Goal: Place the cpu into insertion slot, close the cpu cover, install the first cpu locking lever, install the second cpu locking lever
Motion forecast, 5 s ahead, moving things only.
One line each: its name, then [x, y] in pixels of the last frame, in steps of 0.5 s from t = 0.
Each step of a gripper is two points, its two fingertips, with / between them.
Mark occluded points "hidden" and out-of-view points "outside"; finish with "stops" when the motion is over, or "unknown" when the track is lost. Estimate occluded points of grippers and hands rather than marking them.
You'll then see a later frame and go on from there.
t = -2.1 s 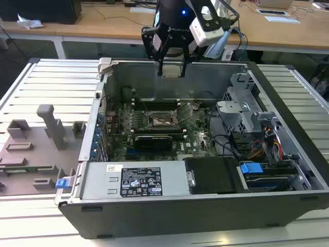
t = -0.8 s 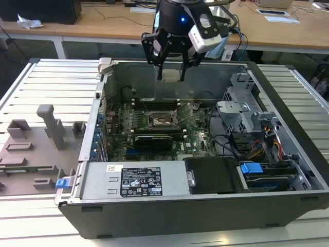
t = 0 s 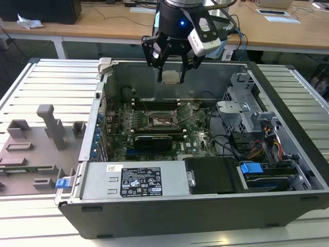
silver square CPU chip: [171, 78] [170, 80] [170, 82] [170, 83] [170, 84] [170, 85] [170, 86] [170, 87] [169, 87] [169, 88] [169, 90]
gripper: [180, 82]/[161, 81] [179, 84]/[161, 83] [179, 85]/[161, 85] [179, 87]/[161, 86] [179, 88]/[161, 87] [179, 89]/[161, 88] [178, 89]/[161, 89] [178, 90]/[161, 89] [178, 91]/[161, 90] stops

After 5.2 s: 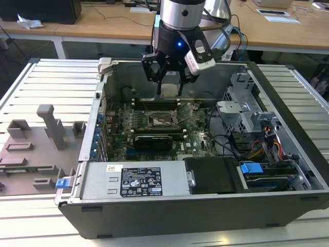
silver square CPU chip: [169, 91] [169, 92] [169, 93] [169, 94] [168, 97] [168, 99] [168, 101] [167, 103] [167, 104] stops
gripper: [178, 94]/[160, 93] [178, 96]/[160, 95] [177, 97]/[160, 97] [177, 97]/[160, 97] [177, 99]/[160, 98] [176, 102]/[160, 101] [176, 104]/[159, 103] [175, 106]/[159, 106] stops

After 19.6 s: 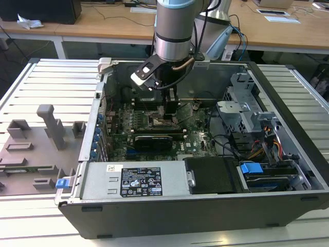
silver square CPU chip: [166, 110] [165, 111] [164, 113] [164, 114] [163, 116] stops
gripper: [167, 119]/[165, 108] [165, 119]/[164, 108] [164, 121]/[163, 110] [163, 123]/[162, 112] [162, 125]/[161, 114] stops

